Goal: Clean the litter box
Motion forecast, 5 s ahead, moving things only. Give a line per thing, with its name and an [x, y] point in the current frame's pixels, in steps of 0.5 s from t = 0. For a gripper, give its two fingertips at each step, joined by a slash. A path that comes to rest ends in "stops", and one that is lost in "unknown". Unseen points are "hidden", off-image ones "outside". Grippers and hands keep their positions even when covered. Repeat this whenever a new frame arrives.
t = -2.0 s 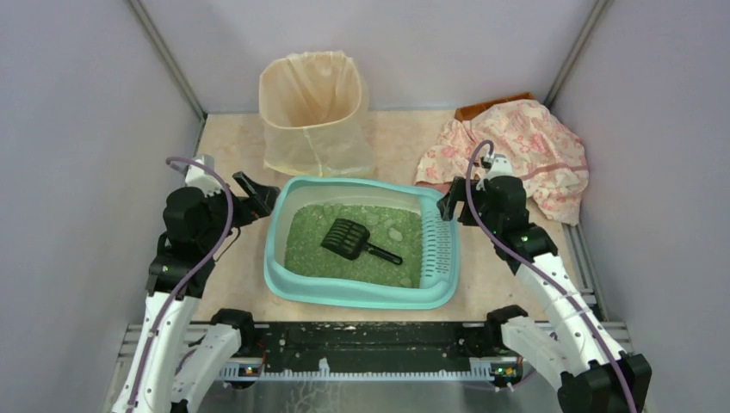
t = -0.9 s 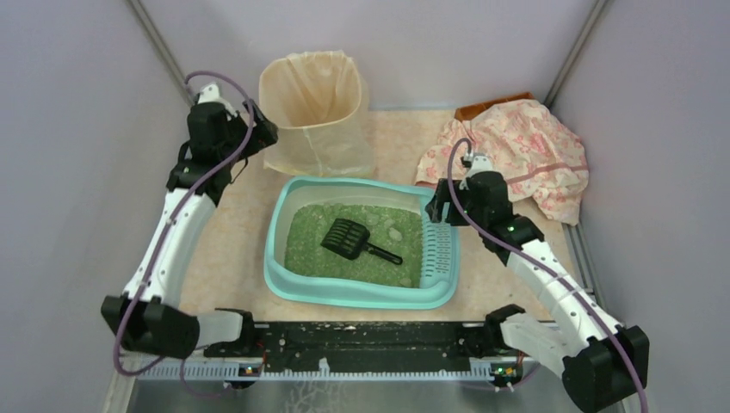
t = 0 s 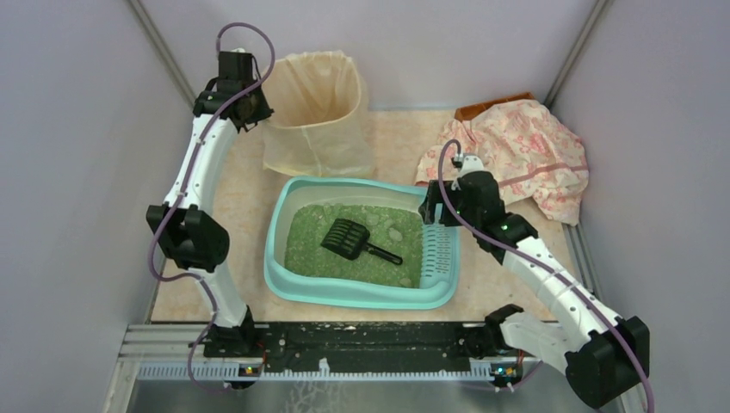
bin lined with a translucent bag: [316, 115] [288, 129] [260, 143] [238, 154] [240, 154] [240, 154] [240, 154] [241, 155] [244, 157] stops
teal litter box with green litter: [362, 243] [362, 243] [362, 243] [363, 243] [362, 242] [358, 237] [366, 206] [380, 190] [384, 188] stops
black slotted litter scoop: [357, 242] [357, 242] [357, 242] [357, 242] [354, 240] [346, 235] [357, 206] [371, 190] stops
robot's left gripper: [260, 114]/[265, 112] [240, 117]/[240, 117] [209, 150]/[209, 150] [186, 179]/[220, 160] [189, 175]/[222, 156] [196, 174]/[229, 156] [196, 174]/[229, 156] [194, 174]/[227, 155] [203, 145]/[238, 134] [213, 146]/[248, 142] [253, 143]/[278, 151]
robot's right gripper: [421, 208]/[448, 206] [420, 214]/[447, 213] [415, 217]/[441, 214] [389, 223]/[392, 222] [365, 224]/[365, 224] [364, 204]/[364, 203] [395, 180]/[396, 179] [419, 174]/[420, 174] [407, 179]/[408, 179] [397, 175]/[397, 175] [395, 168]/[399, 167]

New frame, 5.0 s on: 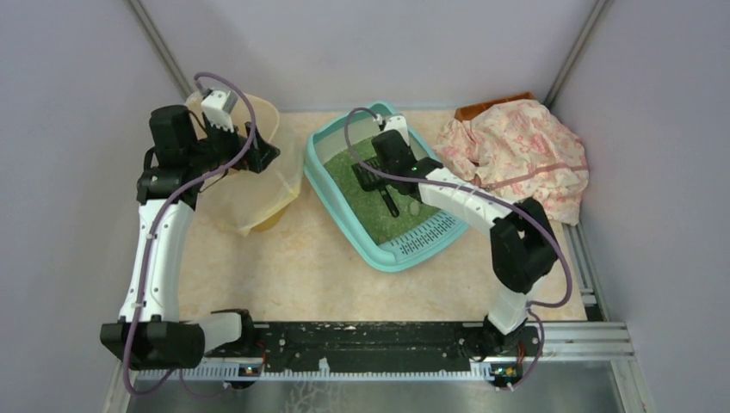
bin lined with a translucent bag: [246, 160] [250, 162] [258, 177] [250, 176] [248, 176] [247, 176] stops
black slotted litter scoop: [373, 185] [373, 185] [373, 185] [373, 185] [377, 173] [380, 138] [377, 127] [373, 132] [358, 121] [350, 120] [346, 128]
robot's left gripper: [251, 141]/[278, 150] [271, 153]/[271, 153] [269, 166]/[294, 170] [270, 158]/[294, 165] [269, 150]/[292, 163] [284, 149]/[302, 155] [332, 127]/[342, 137] [364, 116]/[373, 124] [373, 120]/[374, 122] [342, 104]/[345, 103] [348, 105]/[352, 102]
robot's right gripper: [395, 168]/[398, 167] [396, 176]/[405, 175] [389, 181]/[406, 177] [385, 211]/[404, 204] [390, 210]/[396, 208] [391, 182]/[398, 180] [395, 174]/[401, 171] [390, 187]/[397, 183] [391, 187]/[403, 181] [393, 175]/[423, 165] [365, 191]/[390, 173]

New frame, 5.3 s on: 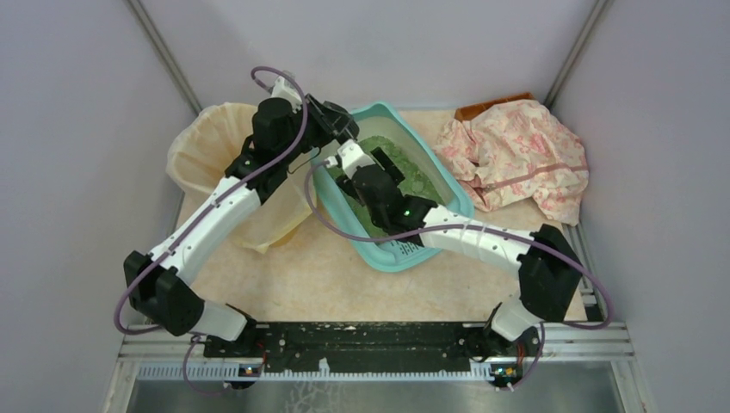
black slotted litter scoop: [344, 132] [338, 138] [355, 156] [373, 178] [383, 201] [381, 217] [379, 219] [379, 211] [375, 195] [370, 171] [367, 159]
robot's left gripper: [347, 118]/[350, 116] [334, 129]/[351, 119] [328, 113]/[346, 140] [361, 154]/[357, 192] [351, 131]/[354, 177] [364, 145]/[360, 185] [343, 140]/[342, 188] [358, 174]/[353, 207] [365, 175]/[365, 176] [339, 154]/[340, 154] [338, 148]/[338, 148]
robot's right gripper: [362, 178]/[384, 162] [367, 169]/[370, 167] [380, 182]/[382, 179] [381, 233]/[382, 229] [390, 257]/[391, 253] [398, 262]/[399, 258] [394, 260]/[395, 256] [390, 250]/[390, 246] [387, 244]/[390, 235] [410, 215]/[439, 189] [416, 208]/[441, 175]

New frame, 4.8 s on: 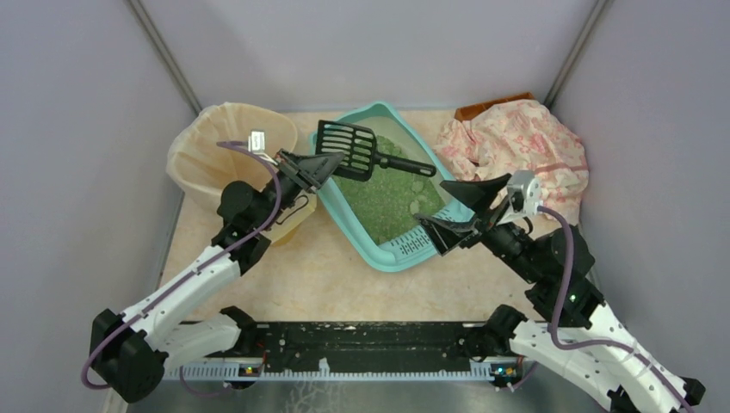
black slotted litter scoop: [366, 155] [367, 167] [368, 170] [369, 170] [368, 173] [368, 184] [375, 186] [378, 169] [369, 160] [360, 163] [351, 166]
robot's left gripper: [342, 153]/[342, 153] [348, 162]/[347, 162] [346, 171]/[346, 171] [355, 170]/[355, 170] [354, 166]/[354, 166] [352, 169]/[354, 185] [352, 182]/[352, 182] [367, 163]/[367, 163] [352, 162]/[352, 162] [335, 155]/[335, 155] [336, 162]/[336, 162]
robot's right gripper: [415, 210]/[441, 180] [388, 197]/[409, 161] [381, 189]/[389, 170] [395, 185]/[401, 171] [402, 172]/[404, 167] [402, 179]/[404, 175] [400, 197]/[411, 170] [419, 176]/[440, 154] [424, 178]/[454, 167] [423, 71]/[430, 74] [452, 150]/[455, 141]

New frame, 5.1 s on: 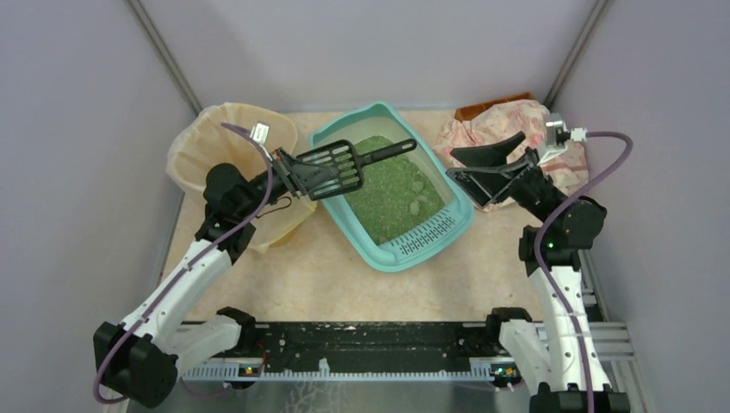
black slotted litter scoop: [350, 167] [357, 169] [364, 173] [369, 175] [368, 172] [384, 148] [408, 134] [400, 147] [389, 161] [373, 174] [359, 184]
robot's left gripper: [336, 168]/[336, 168] [343, 170]/[343, 170] [350, 174]/[350, 174] [357, 176]/[357, 176] [356, 173]/[356, 173] [336, 169]/[349, 170] [307, 183]/[323, 186] [317, 174]/[333, 179] [328, 177]/[343, 182] [318, 178]/[333, 184] [312, 181]/[327, 188]
robot's right gripper: [449, 163]/[453, 146] [408, 167]/[414, 158] [399, 162]/[404, 151] [395, 156]/[397, 151] [400, 152]/[401, 151] [416, 134]/[416, 133] [438, 118]/[440, 119] [403, 139]/[407, 139] [394, 143]/[397, 143] [377, 155]/[380, 155] [362, 169]/[365, 169]

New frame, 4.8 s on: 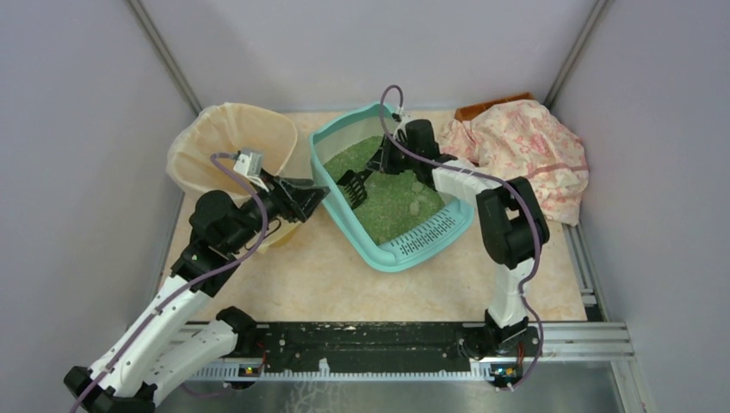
black slotted litter scoop: [360, 181] [355, 189] [357, 188] [375, 174] [395, 161] [389, 164] [388, 161] [391, 160] [385, 153] [361, 127] [307, 112]
small pale green litter clump: hidden hidden [340, 199] [357, 184] [375, 173] [371, 178] [371, 174] [377, 171] [371, 164] [347, 142] [293, 135]
robot's left gripper: [313, 181]/[328, 187] [310, 183]/[325, 190] [310, 185]/[325, 192] [312, 186]/[327, 193] [314, 186]/[329, 193] [316, 186]/[330, 193] [316, 187]/[337, 196] [311, 173]/[331, 185] [245, 144]/[278, 148] [220, 165]/[257, 159] [219, 168]/[255, 162]
robot's right gripper: [365, 167]/[368, 167] [361, 174]/[364, 175] [367, 170]/[370, 171] [393, 153]/[395, 154] [419, 146]/[421, 148] [415, 149]/[416, 151] [414, 146]/[415, 148] [416, 145]/[417, 147] [412, 147]/[413, 149] [396, 105]/[398, 107] [321, 95]/[322, 96]

